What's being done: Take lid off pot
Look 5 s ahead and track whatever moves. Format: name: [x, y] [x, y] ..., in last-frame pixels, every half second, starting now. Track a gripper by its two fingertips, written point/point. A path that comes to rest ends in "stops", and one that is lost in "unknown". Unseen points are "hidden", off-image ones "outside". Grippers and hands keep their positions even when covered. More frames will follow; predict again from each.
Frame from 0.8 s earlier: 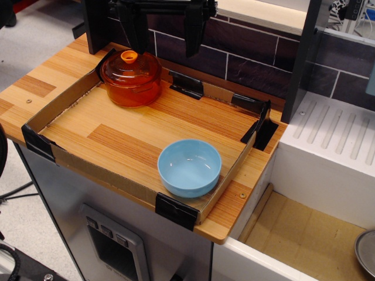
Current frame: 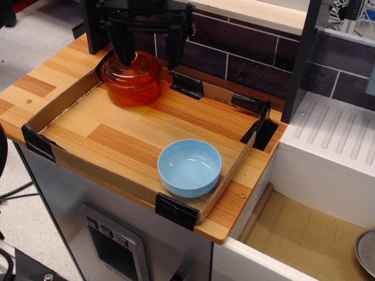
orange transparent pot lid: [131, 68] [131, 68] [131, 68] [131, 69] [133, 69] [128, 61] [130, 36] [127, 71] [125, 107] [124, 131] [126, 145]
black robot gripper: [127, 66]/[172, 68] [120, 64]/[164, 67] [114, 62]/[156, 66] [111, 61]/[148, 65] [120, 63]/[143, 66] [116, 55]/[137, 57] [115, 28]/[139, 29] [113, 63]/[135, 66] [110, 99]/[131, 103] [110, 124]/[130, 130] [105, 128]/[142, 140]

